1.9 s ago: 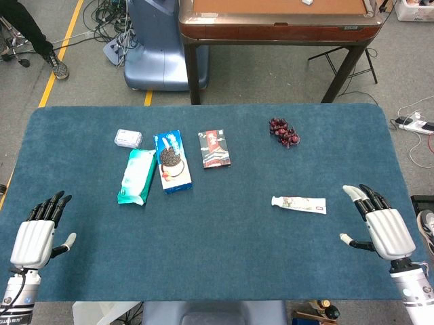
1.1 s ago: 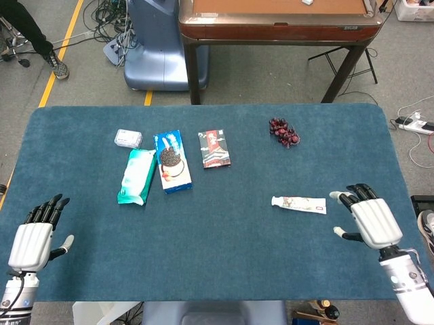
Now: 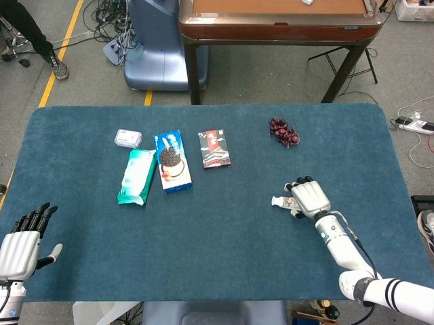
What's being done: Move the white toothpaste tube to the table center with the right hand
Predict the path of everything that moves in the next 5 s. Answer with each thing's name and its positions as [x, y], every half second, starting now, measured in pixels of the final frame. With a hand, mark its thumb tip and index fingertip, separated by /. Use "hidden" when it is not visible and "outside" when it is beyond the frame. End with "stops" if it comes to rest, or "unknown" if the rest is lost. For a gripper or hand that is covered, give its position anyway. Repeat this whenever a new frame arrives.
white toothpaste tube: [299, 204] [299, 204] [301, 205] [301, 205] [293, 204] [272, 209] [247, 224] [234, 226] [223, 225] [215, 224] [214, 223]
left robot hand: [60, 245]/[56, 207] [60, 247]/[56, 208] [61, 248]/[57, 210] [62, 248]/[58, 210] [65, 245]/[63, 207] [77, 235]/[81, 197] [105, 234]/[119, 201] [124, 243]/[147, 215] [141, 249]/[168, 225] [152, 250]/[180, 230] [157, 249]/[186, 230]
right robot hand: [292, 213]/[285, 188] [291, 212]/[285, 192] [293, 212]/[289, 194] [292, 212]/[289, 195] [284, 209]/[279, 194] [264, 212]/[257, 197] [239, 228]/[229, 213] [227, 231]/[216, 217] [217, 231]/[204, 218] [209, 230]/[197, 218] [208, 230]/[196, 217]

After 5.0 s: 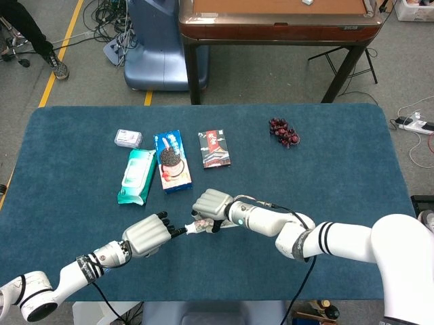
white toothpaste tube: [214, 223] [213, 225] [211, 225] [211, 224] [210, 223] [210, 224] [209, 224] [219, 220] [219, 215] stops
left robot hand: [157, 249]/[186, 230] [156, 251]/[185, 231] [155, 251]/[184, 231] [155, 252]/[184, 232] [154, 253]/[181, 234] [154, 253]/[180, 234] [153, 252]/[178, 233] [144, 247]/[169, 225] [136, 244]/[161, 220] [129, 238]/[152, 212] [94, 217]/[102, 185]
right robot hand: [208, 230]/[196, 217] [207, 231]/[194, 219] [206, 231]/[194, 218] [205, 230]/[193, 217] [205, 229]/[193, 217] [204, 230]/[192, 218] [201, 230]/[191, 218] [212, 225]/[202, 212] [221, 223]/[203, 203] [231, 217]/[201, 183] [297, 196]/[286, 152]

